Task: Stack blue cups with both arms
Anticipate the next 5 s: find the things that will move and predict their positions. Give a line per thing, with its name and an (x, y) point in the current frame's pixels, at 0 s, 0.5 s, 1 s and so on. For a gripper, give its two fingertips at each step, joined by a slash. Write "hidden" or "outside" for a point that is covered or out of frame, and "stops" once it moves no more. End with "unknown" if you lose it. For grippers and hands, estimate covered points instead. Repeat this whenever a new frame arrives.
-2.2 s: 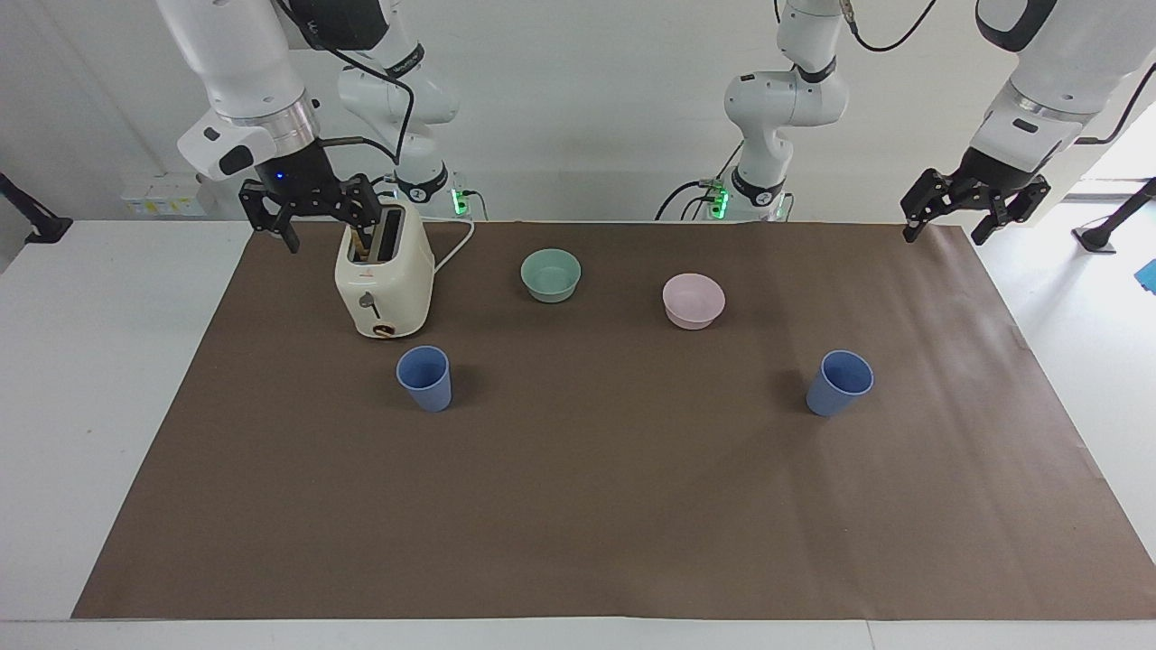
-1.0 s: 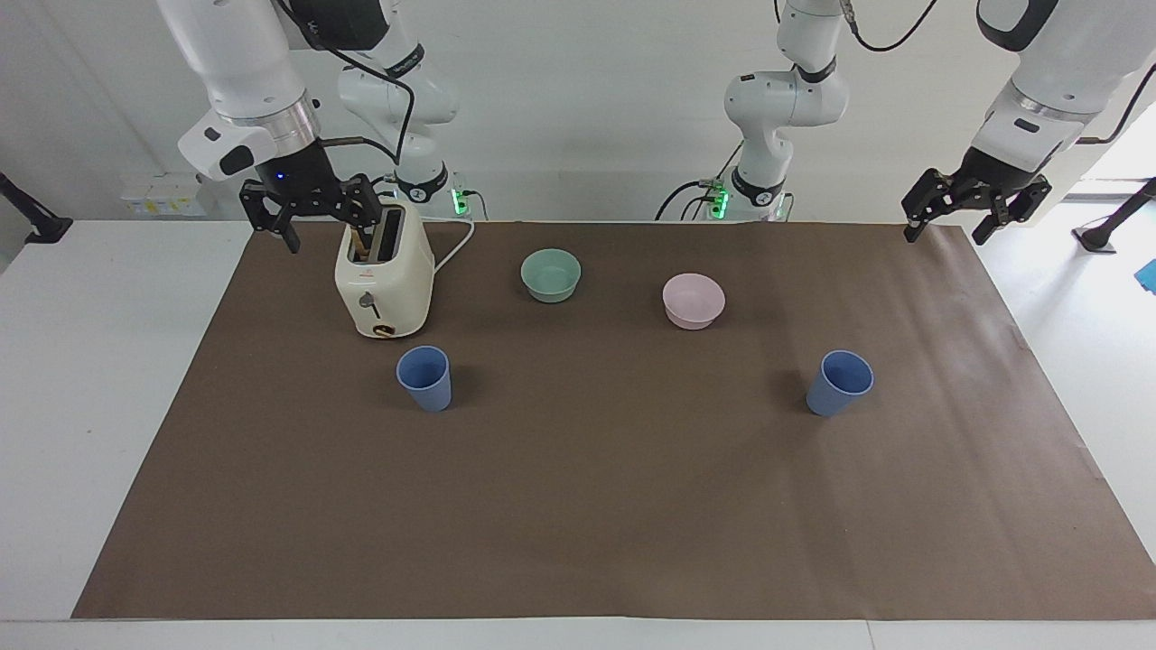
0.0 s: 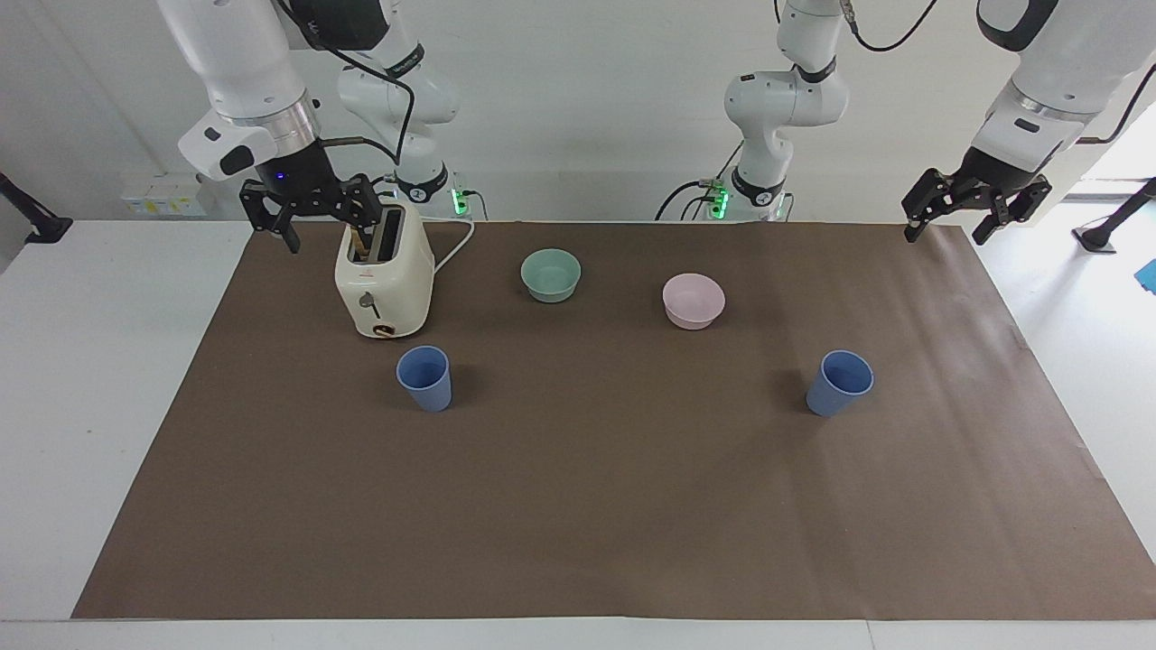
robot's left gripper: (914, 237)/(978, 238) (914, 237)/(978, 238) (914, 237)/(978, 238) (914, 237)/(978, 238) (915, 237)/(979, 238) (916, 238)/(980, 240) (917, 239)/(982, 241) (918, 245)/(983, 247) (905, 293)/(968, 295) (886, 335)/(945, 336) (868, 372)/(923, 373)

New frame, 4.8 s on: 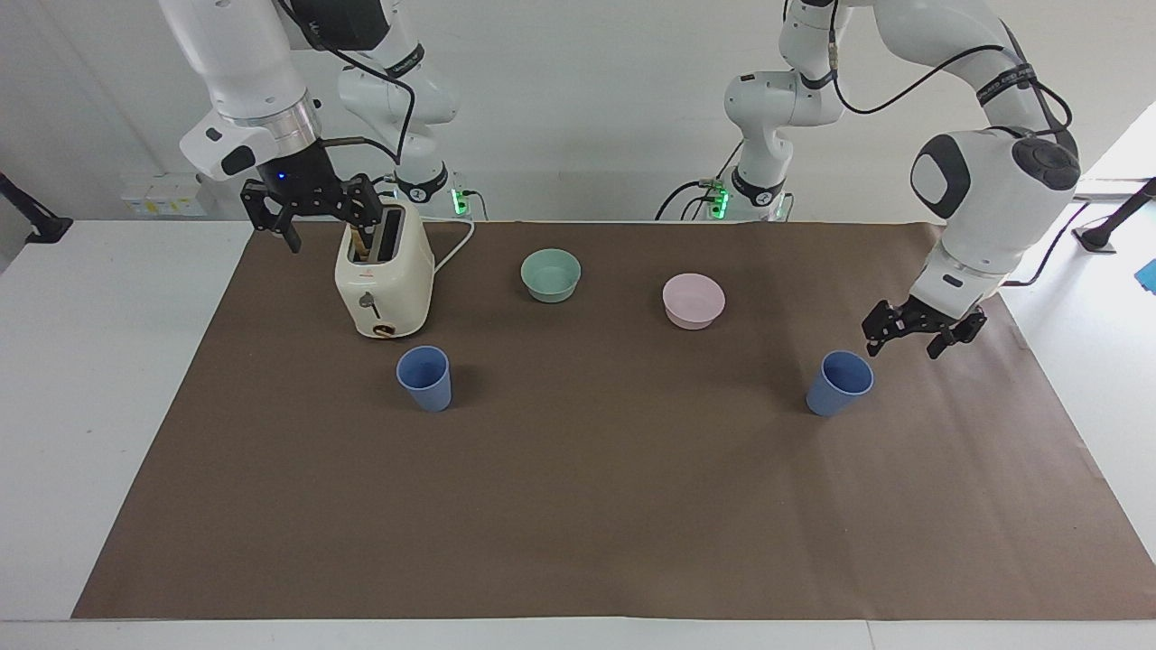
blue cup: (840, 383) (840, 383) (840, 383) (838, 383) (838, 383) (804, 367) (703, 354) (647, 357) (628, 359) stops
robot's left gripper: (875, 355)/(931, 356) (859, 381)/(912, 382) (850, 383)/(894, 384) (856, 384)/(872, 384) (862, 383)/(865, 383) (828, 366)/(831, 366) (722, 353)/(724, 353) (656, 357)/(659, 357) (643, 356)/(652, 356) (642, 345)/(691, 344) (749, 314)/(803, 315)
robot's right gripper: (299, 248)/(366, 244) (299, 248)/(366, 244) (300, 248)/(367, 245) (301, 247)/(367, 244) (301, 247)/(367, 244) (301, 247)/(367, 244) (301, 247)/(367, 244) (300, 248)/(366, 245) (303, 265)/(369, 262) (330, 325)/(389, 321) (367, 375)/(420, 371)

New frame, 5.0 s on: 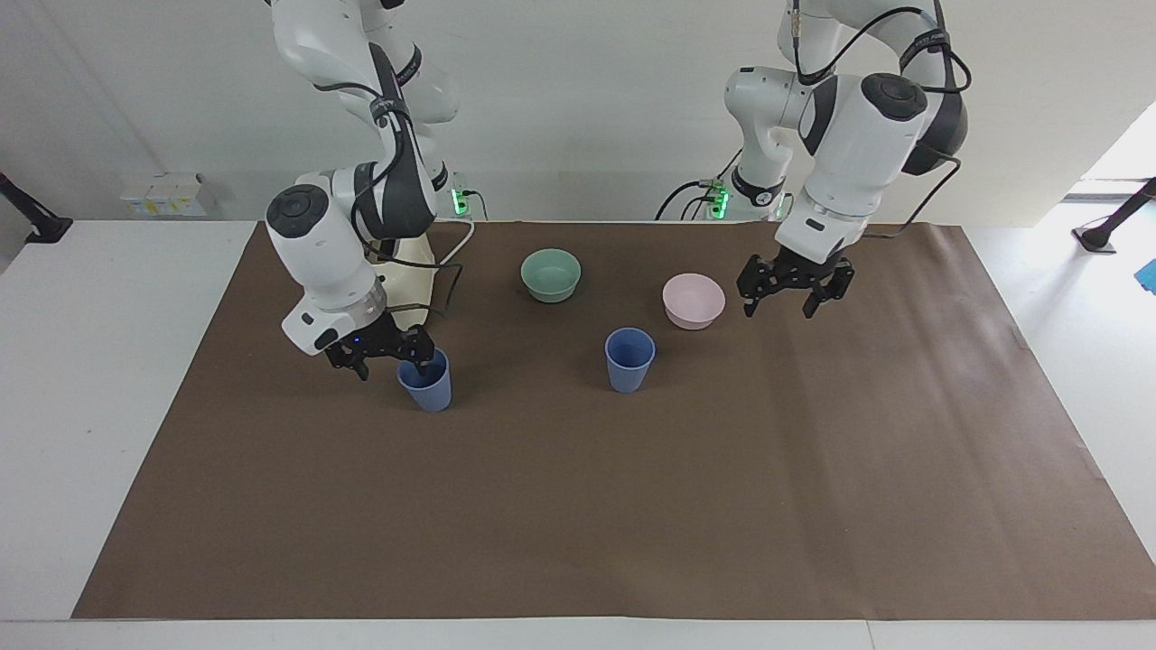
blue cup: (424, 377) (425, 377) (430, 380) (472, 365) (560, 330) (616, 318) (628, 327) (637, 331) (637, 337) (635, 344) (631, 352)
robot's left gripper: (749, 314)/(803, 315) (846, 296)/(908, 299) (891, 278)/(955, 279) (902, 272)/(966, 275) stops
robot's right gripper: (367, 375)/(420, 371) (377, 384)/(423, 379) (402, 385)/(407, 385) (446, 364)/(449, 363) (529, 326)/(533, 326) (591, 311)/(594, 311) (601, 324)/(604, 324) (612, 327)/(616, 327) (610, 329)/(613, 329) (610, 338)/(613, 338) (607, 346)/(611, 346)

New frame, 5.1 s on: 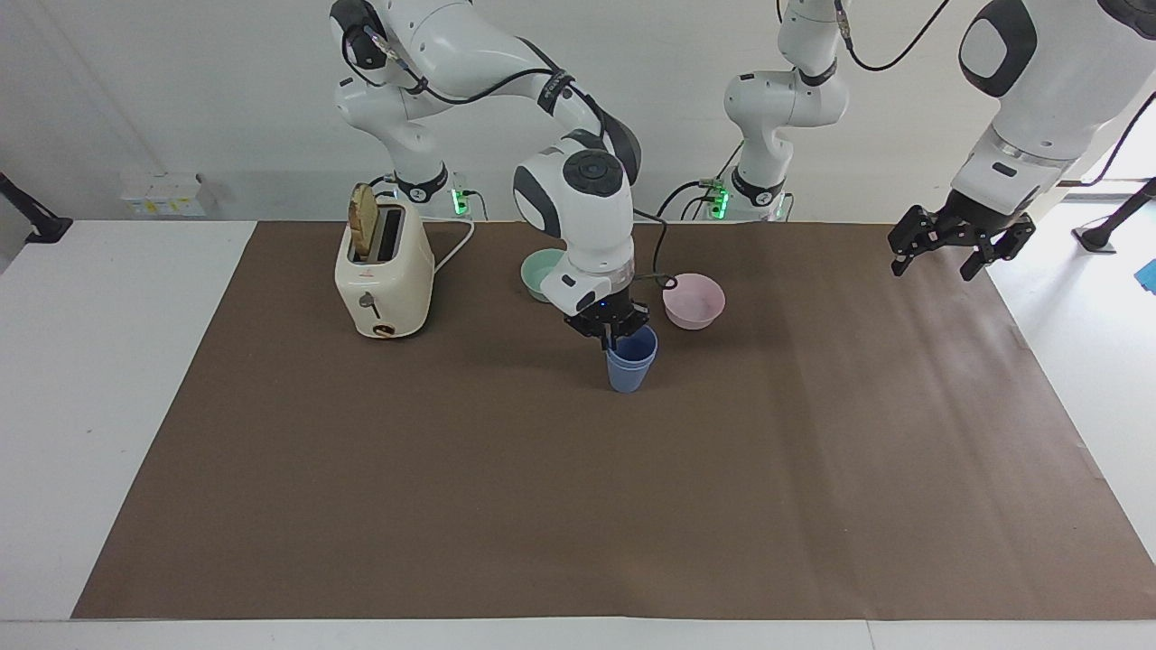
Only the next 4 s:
robot's right gripper: (604, 347)/(612, 347) (578, 340)/(626, 341) (497, 284)/(558, 287) (382, 254)/(449, 256) (310, 249)/(377, 250) (313, 252)/(378, 252) (290, 253)/(355, 255) stops

